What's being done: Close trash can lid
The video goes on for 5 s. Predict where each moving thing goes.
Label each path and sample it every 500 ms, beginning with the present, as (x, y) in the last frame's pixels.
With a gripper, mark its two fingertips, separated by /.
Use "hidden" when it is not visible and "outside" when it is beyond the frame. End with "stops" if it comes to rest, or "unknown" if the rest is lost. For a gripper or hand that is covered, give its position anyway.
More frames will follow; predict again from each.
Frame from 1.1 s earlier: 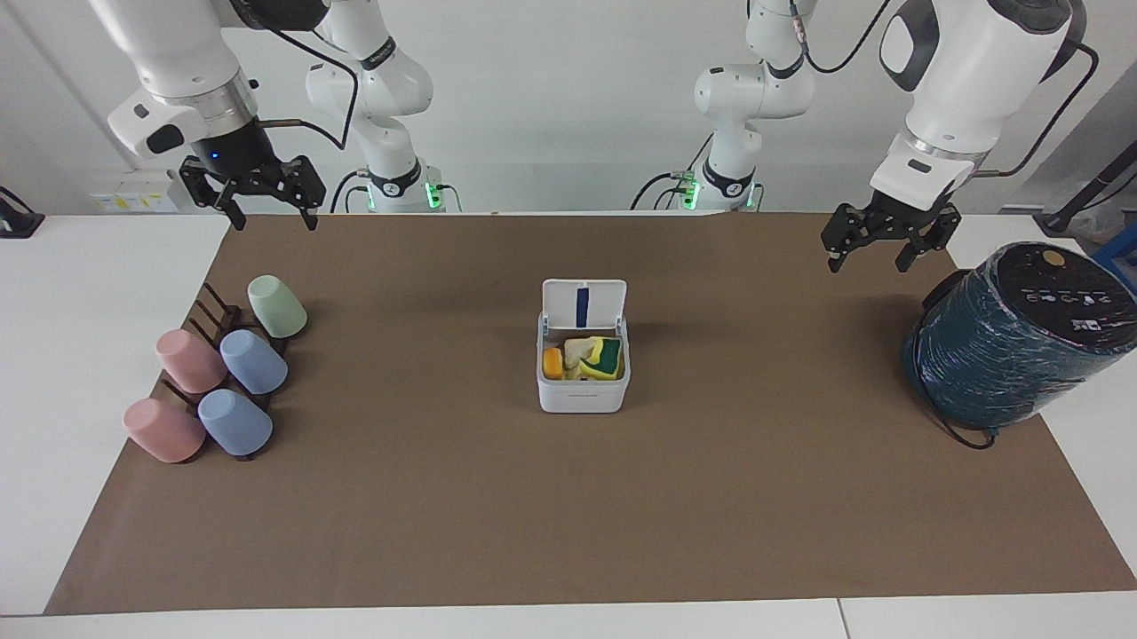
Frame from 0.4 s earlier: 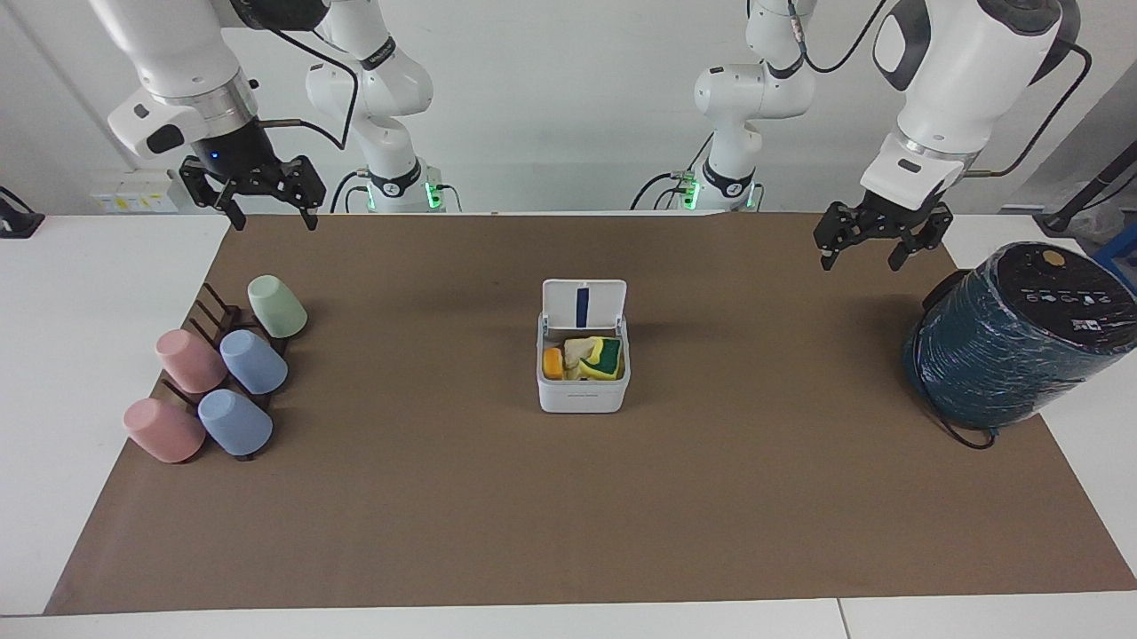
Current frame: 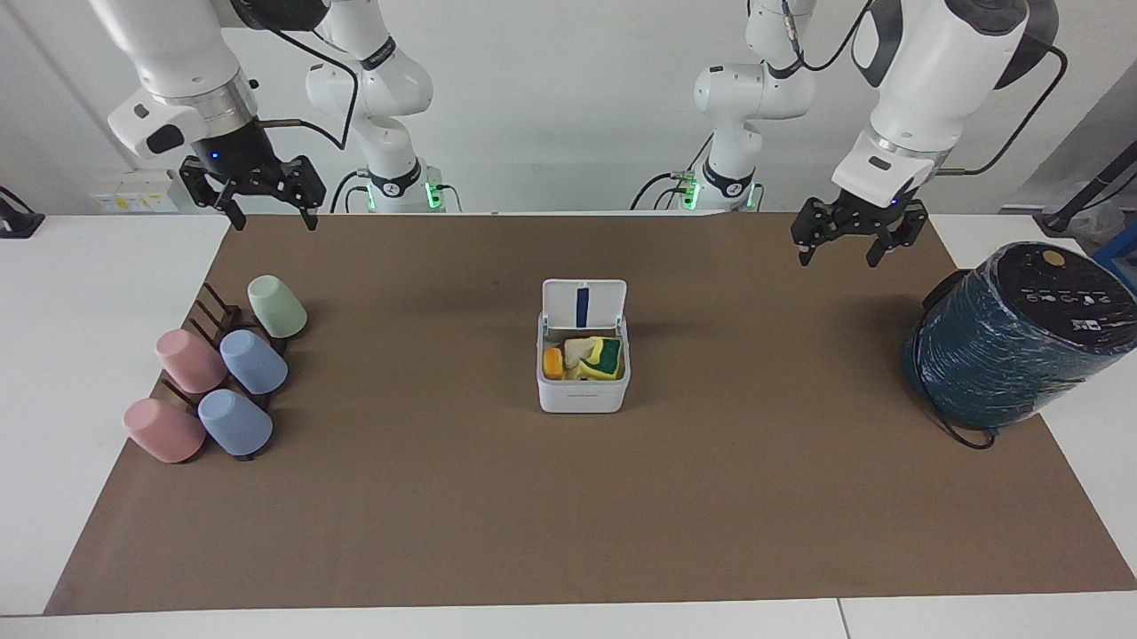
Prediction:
white trash can lid: (583, 302) (583, 302) (583, 302) (583, 303) (583, 308) (583, 315) (583, 323) (583, 335) (583, 344) stops
robot's left gripper: (758, 256)/(820, 255) (679, 242)/(713, 239) (635, 246)/(636, 246) (597, 274)/(597, 274) (586, 295)/(586, 295) (588, 318)/(589, 318) (591, 334)/(591, 334) (587, 347)/(588, 347) (582, 360)/(583, 360) stops

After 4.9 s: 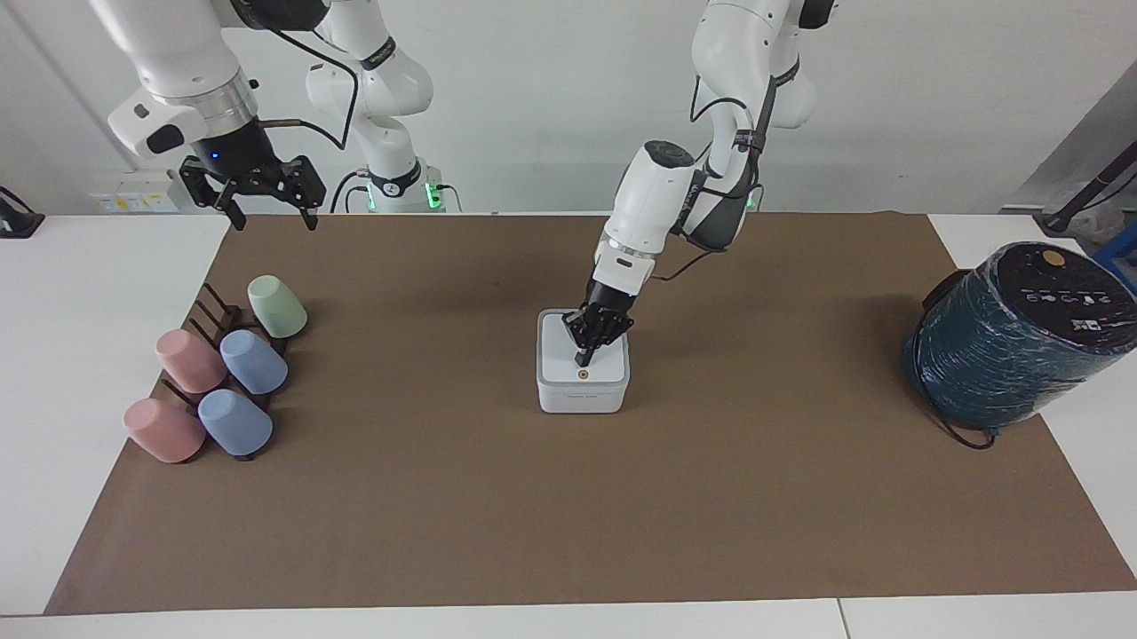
robot's left gripper: (581, 366)/(581, 366) (582, 360)/(582, 360) (642, 336)/(642, 336) (754, 295)/(755, 295) (849, 254)/(849, 254) (889, 248)/(894, 248) (870, 239)/(927, 240) (876, 235)/(942, 236) (862, 233)/(928, 241) stops

